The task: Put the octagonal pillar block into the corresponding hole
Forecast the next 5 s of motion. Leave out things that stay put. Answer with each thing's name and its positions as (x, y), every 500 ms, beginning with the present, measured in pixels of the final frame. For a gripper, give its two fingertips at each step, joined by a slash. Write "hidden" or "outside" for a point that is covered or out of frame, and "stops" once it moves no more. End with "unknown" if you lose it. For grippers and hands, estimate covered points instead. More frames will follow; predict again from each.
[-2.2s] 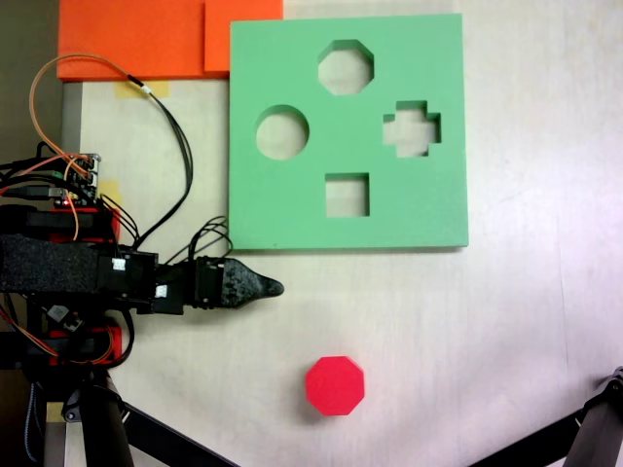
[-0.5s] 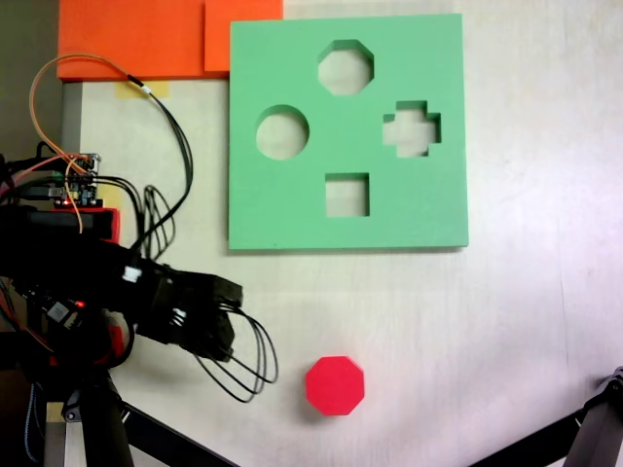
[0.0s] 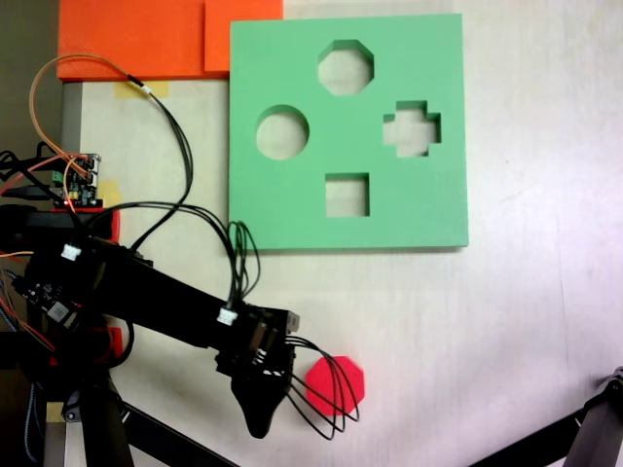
red octagonal pillar block: (335, 385) (335, 385) (335, 384) (336, 379) (337, 374) (333, 330) (325, 210) (313, 109) (335, 79) (346, 65) (348, 60)
gripper: (322, 418)/(256, 322) (375, 417)/(306, 329) (375, 412)/(310, 329) (364, 396)/(318, 340) (355, 397)/(312, 339) (359, 366)/(313, 311) (368, 197)/(304, 168) (360, 101)/(295, 85) (381, 74)/(318, 60) (382, 62)/(319, 48) (385, 63)/(323, 49)

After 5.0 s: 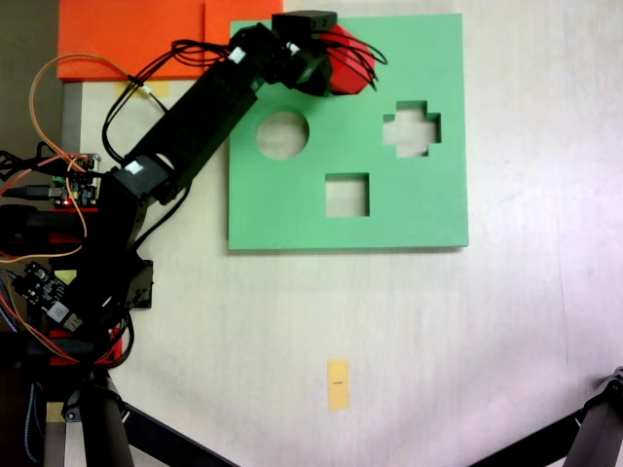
gripper: (385, 63)/(323, 49) (382, 62)/(319, 52) (383, 61)/(320, 53) (408, 57)/(346, 48) (417, 42)/(307, 30) (412, 229)/(334, 214) (335, 271)/(304, 269) (285, 258)/(247, 263) (284, 267)/(246, 269) (284, 280)/(247, 278) (284, 274)/(247, 274)

